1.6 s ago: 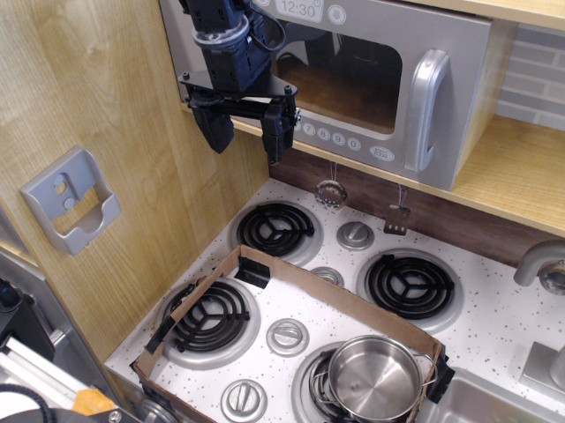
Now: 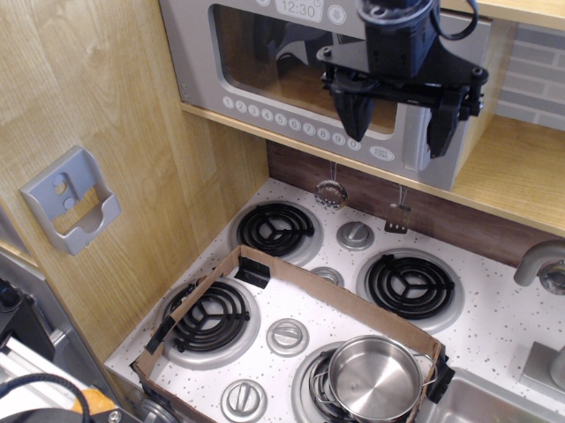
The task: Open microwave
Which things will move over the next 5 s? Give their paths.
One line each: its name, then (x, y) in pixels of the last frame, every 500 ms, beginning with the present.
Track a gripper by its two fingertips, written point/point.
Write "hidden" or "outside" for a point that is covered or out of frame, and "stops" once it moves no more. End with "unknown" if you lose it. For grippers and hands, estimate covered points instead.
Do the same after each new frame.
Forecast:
grey microwave door: (321, 78) (321, 78) (320, 79) (318, 83) (316, 86) (310, 93) (309, 94) (309, 94) (309, 94) (299, 102) (270, 127)
black robot gripper: (358, 141)/(436, 157) (360, 131)/(433, 146) (365, 124)/(430, 139) (375, 124)/(426, 135) (386, 124)/(421, 131) (346, 157)/(417, 163) (403, 187)/(488, 200) (473, 200)/(561, 224) (501, 148)/(561, 183) (465, 182)/(526, 212) (386, 204)/(457, 225)

